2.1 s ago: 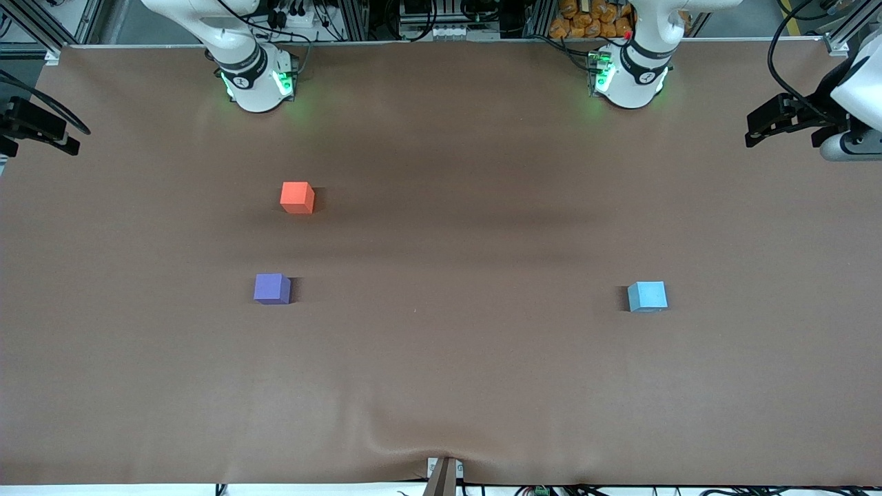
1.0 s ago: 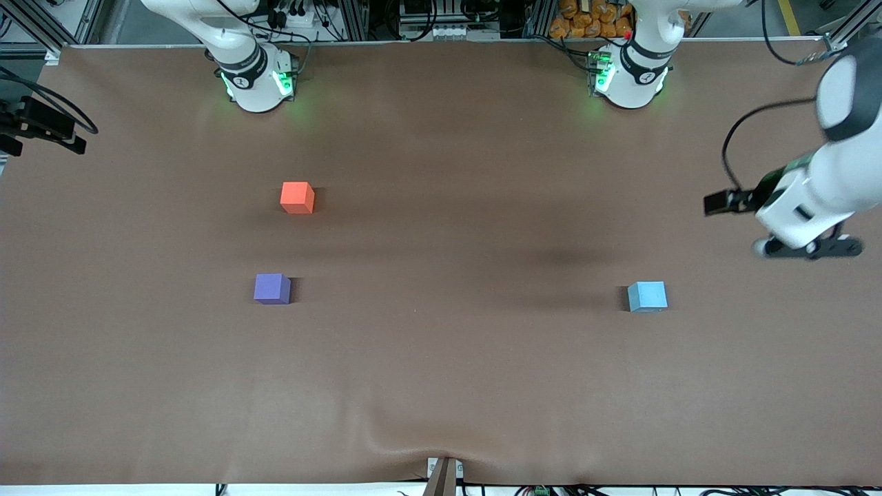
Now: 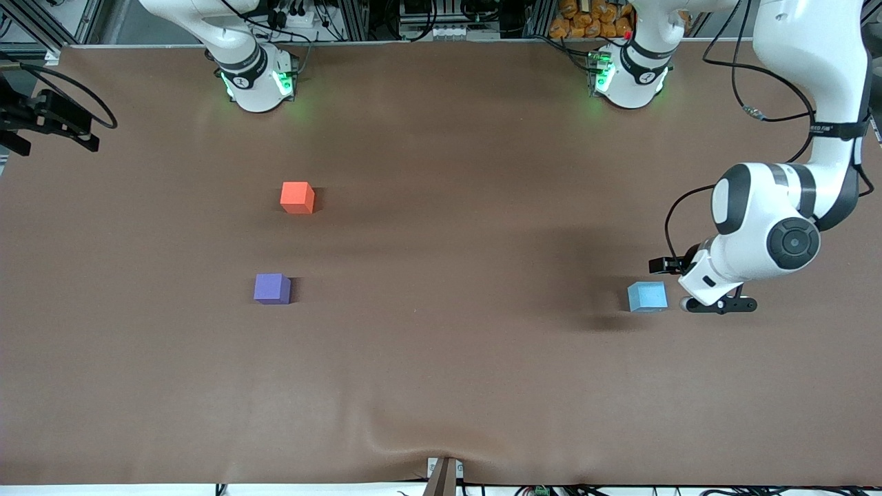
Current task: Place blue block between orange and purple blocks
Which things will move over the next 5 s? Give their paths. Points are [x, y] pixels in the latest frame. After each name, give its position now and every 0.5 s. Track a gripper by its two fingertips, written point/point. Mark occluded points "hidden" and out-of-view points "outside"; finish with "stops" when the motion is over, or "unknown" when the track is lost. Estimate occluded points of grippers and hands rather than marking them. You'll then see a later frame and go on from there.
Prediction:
blue block: [648, 296] [648, 296] [648, 296] [648, 296] [648, 297] [638, 298] [619, 299] hidden hidden hidden [431, 237]
robot's left gripper: [655, 270]/[695, 269] [650, 280]/[688, 278] [651, 288]/[688, 285] [643, 291]/[680, 289] [631, 296]/[666, 294] [636, 303]/[660, 302] [570, 289]/[594, 286] [471, 261]/[495, 257] [423, 240]/[445, 237] [411, 241]/[446, 237] [480, 271]/[521, 258]
robot's right gripper: [31, 150]/[95, 146] [14, 149]/[78, 146] [17, 149]/[80, 146] [19, 148]/[82, 145] [18, 148]/[82, 145] [18, 148]/[81, 145] [16, 148]/[80, 145] [17, 148]/[80, 145] [19, 150]/[83, 147] [32, 157]/[93, 154] [69, 189]/[123, 185]

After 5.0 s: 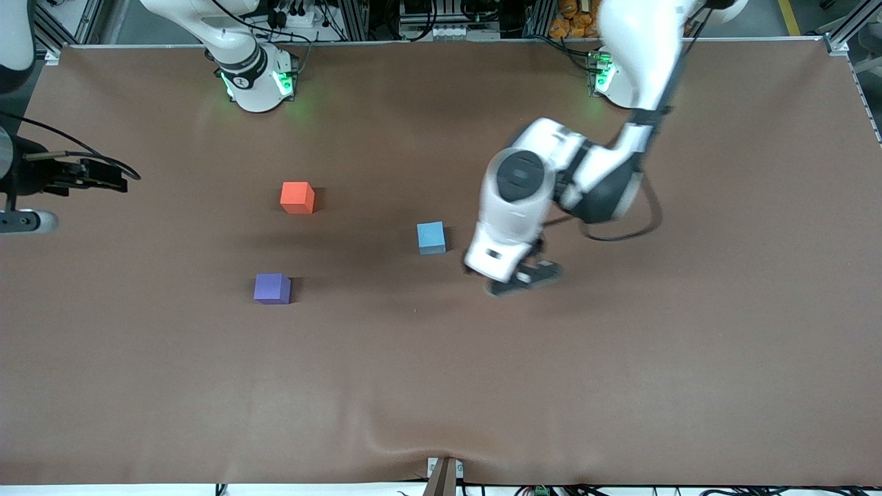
blue block: [431, 237] [431, 237] [431, 237] [431, 237] [431, 237] [431, 237] [431, 237] [398, 242] [342, 242] [284, 239] [278, 239]
robot's left gripper: [481, 271]/[522, 258] [610, 288]/[655, 273] [716, 230]/[771, 225] [735, 169]/[795, 168] [737, 151]/[797, 152] [734, 154]/[792, 155] [726, 168]/[783, 170] stops
robot's right gripper: [69, 189]/[123, 186] [170, 206]/[214, 199] [292, 235]/[334, 233] [365, 252]/[403, 250] [401, 239]/[438, 236] [411, 234]/[447, 230] [415, 235]/[450, 233] [398, 238]/[421, 239] [300, 236]/[324, 238] [264, 231]/[287, 234] [263, 234]/[285, 236]

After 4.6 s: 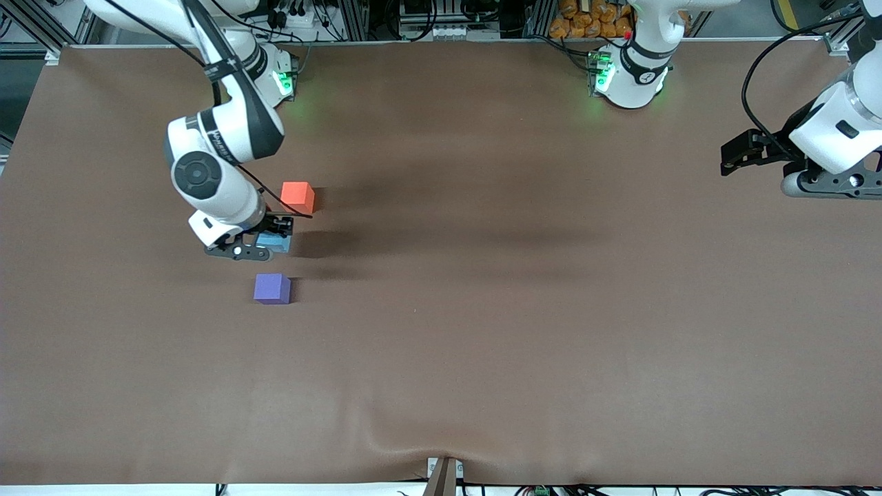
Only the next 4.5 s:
robot's right gripper: [260, 231]/[283, 234] [265, 234]/[287, 236] [272, 236]/[292, 238] [275, 237]/[296, 239] [272, 236]/[297, 238] [249, 237]/[287, 241] [216, 255]/[260, 261] [139, 235]/[190, 237] [39, 202]/[102, 195] [19, 183]/[81, 176]

